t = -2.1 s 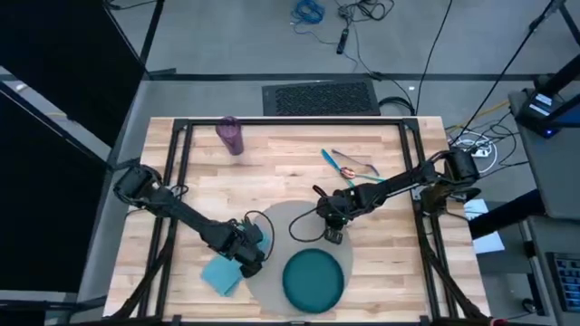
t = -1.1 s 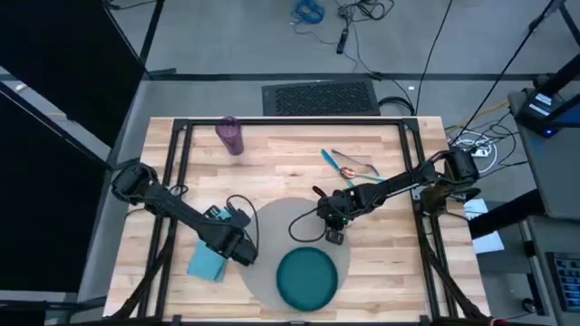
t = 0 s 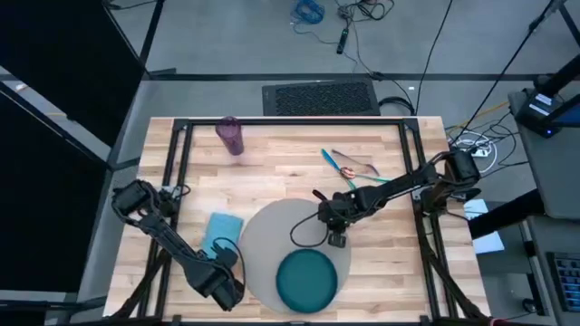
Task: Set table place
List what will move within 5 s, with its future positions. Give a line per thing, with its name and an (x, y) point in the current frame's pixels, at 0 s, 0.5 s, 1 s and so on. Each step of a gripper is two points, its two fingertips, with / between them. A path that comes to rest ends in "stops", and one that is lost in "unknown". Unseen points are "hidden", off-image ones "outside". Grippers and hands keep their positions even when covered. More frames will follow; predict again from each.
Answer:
light blue folded napkin: (217, 250) (225, 261) stops
left gripper: (215, 263)/(209, 260) (226, 269)/(220, 266) (226, 253)/(217, 248) (227, 231)/(217, 225) (236, 221)/(228, 217) (257, 231)/(257, 234) (276, 228)/(279, 232) (284, 226)/(286, 231) (284, 232)/(288, 239) (285, 238)/(289, 246) (286, 247)/(287, 256)
right gripper: (333, 229)/(333, 233) (333, 230)/(333, 234) (333, 230)/(334, 234) (328, 220)/(329, 225) (327, 217)/(328, 224) (334, 224)/(334, 235) (344, 223)/(344, 231) (348, 219)/(348, 226) (348, 217)/(345, 226) stops

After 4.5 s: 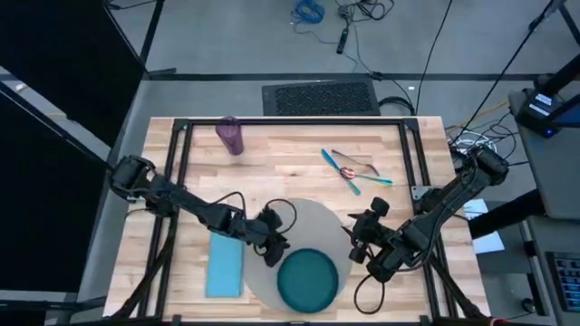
teal plate: (308, 281) (308, 281) (308, 280) (305, 279) (298, 284) (295, 280) (289, 270) (291, 278) (292, 281) (296, 280) (296, 278)
left gripper: (285, 238)/(289, 246) (286, 247)/(287, 256) (286, 255)/(284, 264) (283, 260)/(281, 265) (282, 258)/(281, 262) (282, 248)/(281, 252) (278, 236)/(277, 240) (282, 244)/(281, 247) (283, 246)/(282, 249) (285, 244)/(283, 249) (286, 240)/(283, 248)

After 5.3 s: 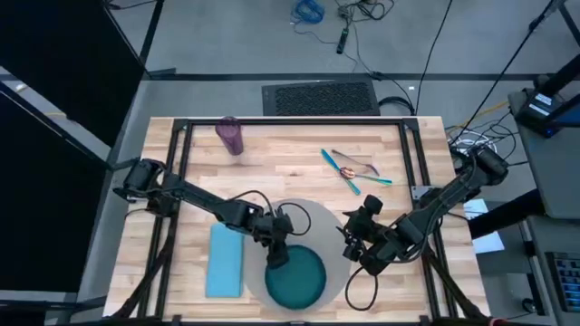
iridescent metal fork: (356, 162) (356, 162) (356, 162) (356, 162) (356, 162) (356, 162) (356, 162) (355, 162) (351, 160) (336, 165) (324, 188)
left gripper: (286, 239)/(283, 248) (269, 202)/(268, 211) (252, 166)/(253, 174) (259, 161)/(261, 169) (266, 157)/(269, 163) (269, 155)/(272, 161) (269, 156)/(272, 162) (269, 157)/(272, 162) (269, 157)/(272, 162) (279, 168)/(280, 174) (286, 185)/(286, 192)
right gripper: (343, 213)/(336, 226) (341, 196)/(337, 208) (339, 179)/(337, 190) (351, 167)/(348, 177) (363, 155)/(360, 165) (367, 153)/(363, 162) (366, 158)/(362, 167) (365, 163)/(362, 168) (363, 161)/(362, 164) (356, 169)/(355, 172) (345, 189)/(344, 192)

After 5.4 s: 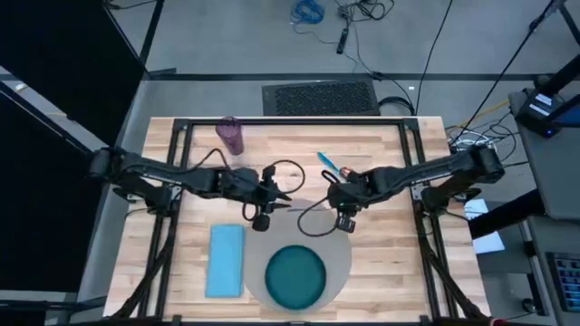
iridescent metal fork: (316, 209) (313, 212) (312, 212) (308, 209) (310, 210) (310, 209) (310, 209) (303, 195) (296, 180) (291, 169) (294, 173)
left gripper: (292, 199)/(291, 206) (290, 207)/(290, 214) (290, 208)/(290, 215) (290, 211)/(291, 218) (293, 210)/(293, 216) (290, 209)/(291, 216) (294, 207)/(294, 210) (283, 196)/(283, 198) (273, 184)/(273, 187) (266, 176)/(266, 178) (273, 180)/(273, 183)
right gripper: (335, 207)/(335, 210) (333, 209)/(333, 212) (332, 208)/(332, 211) (326, 205)/(326, 207) (329, 206)/(329, 209) (329, 206)/(329, 208) (330, 206)/(330, 209) (337, 197)/(336, 202) (345, 187)/(342, 196) (344, 178)/(340, 189) (313, 172)/(309, 184)

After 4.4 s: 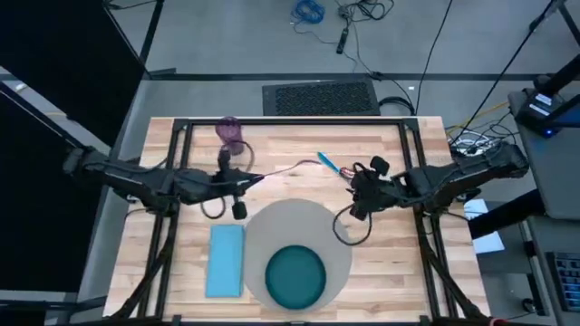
iridescent metal fork: (290, 168) (293, 172) (296, 174) (297, 174) (297, 172) (298, 173) (298, 172) (297, 176) (296, 178) (293, 181) (285, 178)
left gripper: (265, 175)/(265, 177) (271, 179)/(271, 182) (276, 182)/(276, 184) (278, 181)/(278, 184) (279, 180)/(279, 183) (281, 178)/(282, 182) (280, 168)/(283, 183) (287, 172)/(290, 190) (292, 178)/(293, 196) (291, 184)/(293, 194) (284, 181)/(285, 188)
right gripper: (351, 179)/(346, 190) (320, 173)/(315, 185) (299, 168)/(295, 181) (295, 164)/(293, 177) (293, 162)/(292, 174) (291, 170)/(290, 175) (289, 171)/(289, 174) (290, 177)/(290, 180) (292, 181)/(291, 183) (289, 182)/(288, 185) (295, 179)/(294, 183)

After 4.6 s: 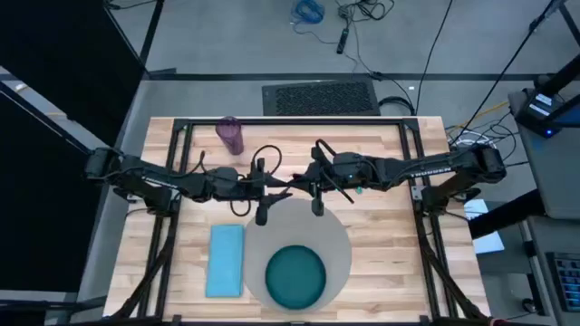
iridescent metal fork: (292, 181) (283, 177) (274, 173) (265, 168) (242, 203) (218, 237) (226, 247) (229, 256) stops
left gripper: (291, 185)/(293, 194) (282, 180)/(284, 187) (274, 176)/(275, 180) (266, 171)/(266, 174) (243, 205)/(242, 208) (220, 239)/(219, 242) (227, 250)/(226, 253) (231, 260)/(230, 263) stops
right gripper: (288, 182)/(287, 185) (297, 178)/(296, 183) (306, 174)/(304, 181) (315, 169)/(313, 179) (322, 182)/(319, 192) (329, 195)/(325, 205) (331, 206)/(328, 216) (333, 217)/(330, 227) (334, 221)/(332, 231) stops

